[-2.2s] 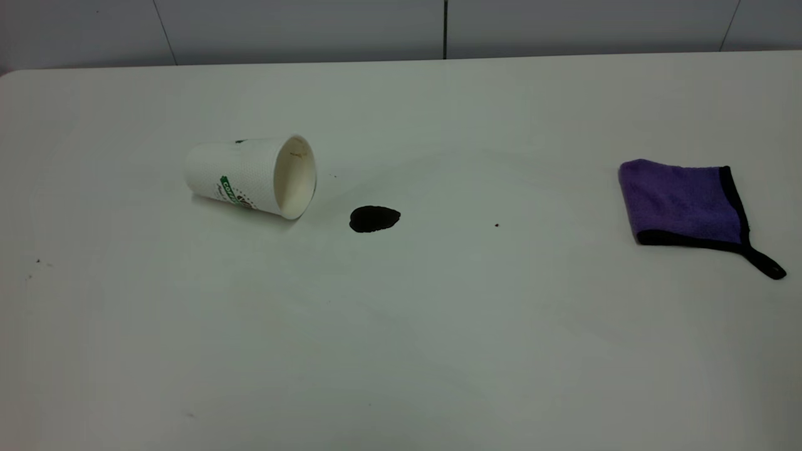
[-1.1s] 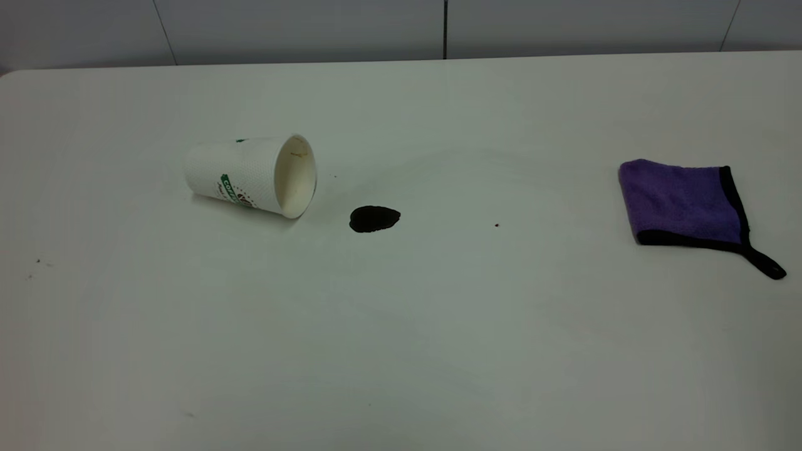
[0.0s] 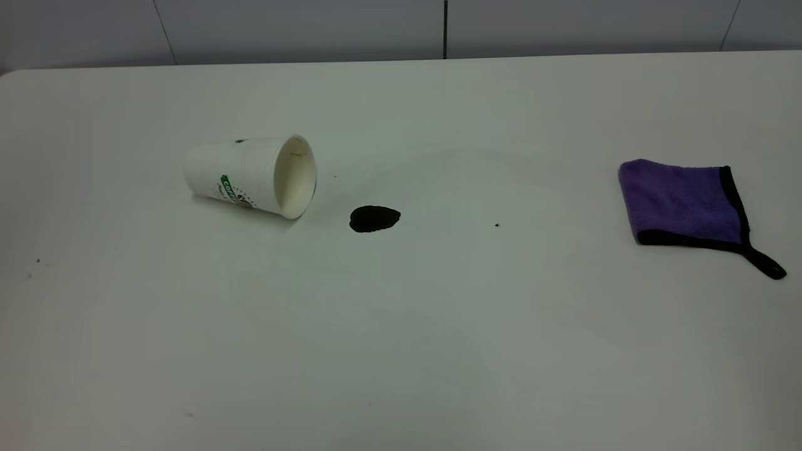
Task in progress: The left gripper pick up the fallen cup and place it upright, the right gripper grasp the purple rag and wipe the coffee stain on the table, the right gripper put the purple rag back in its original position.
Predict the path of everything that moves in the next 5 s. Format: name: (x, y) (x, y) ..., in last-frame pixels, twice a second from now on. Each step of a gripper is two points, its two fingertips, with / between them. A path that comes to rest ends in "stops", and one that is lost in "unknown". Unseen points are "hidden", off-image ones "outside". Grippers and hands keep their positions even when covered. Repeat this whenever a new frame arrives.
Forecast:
white paper coffee cup: (252, 177) (252, 177) (252, 177) (251, 177) (243, 142) (242, 112) (254, 108) (266, 124) stops
robot's left gripper: outside outside (244, 53)/(304, 96) (283, 110)/(322, 153) (248, 98)/(250, 101) (199, 10)/(201, 11) (233, 74)/(234, 74) (242, 87)/(263, 89) outside outside outside

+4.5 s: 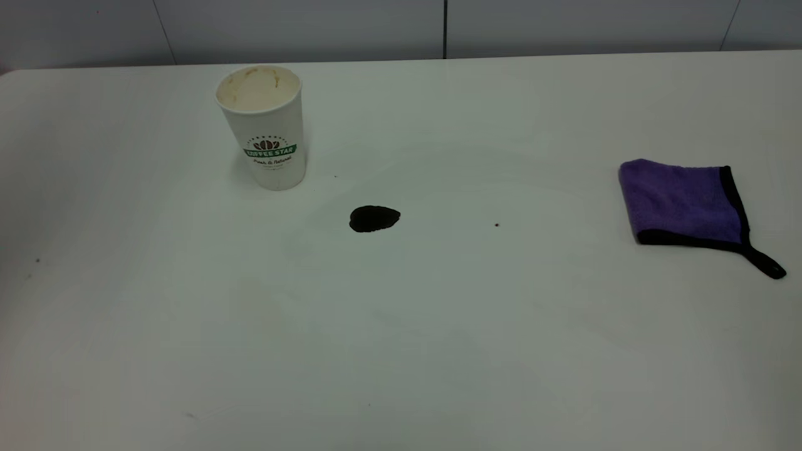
robot's right gripper: outside outside outside outside outside outside outside outside outside (682, 86)/(754, 78) (642, 160)/(700, 152)

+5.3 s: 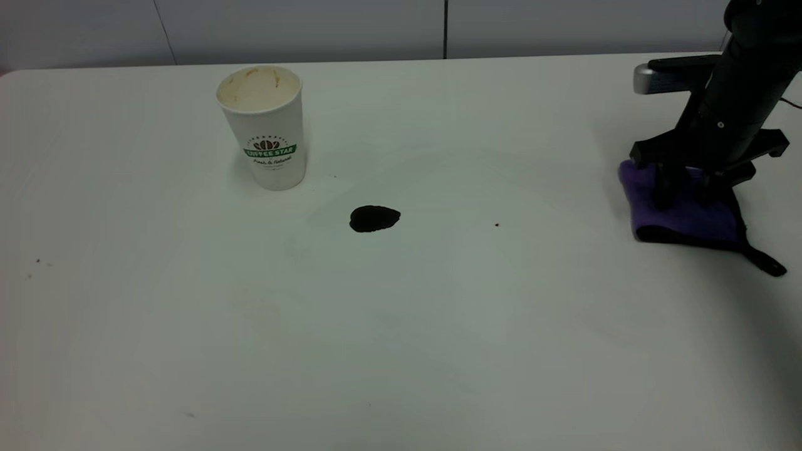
purple rag with black trim: (685, 207) (561, 159) (421, 189) (420, 180) (418, 170) (447, 164) (598, 168) (641, 171) stops
robot's right gripper: (645, 189)/(682, 185) (541, 132)/(545, 131) (397, 165)/(401, 164) (343, 216)/(347, 216) (320, 198)/(325, 198) (433, 150)/(437, 151) (584, 148)/(590, 148) outside outside outside outside

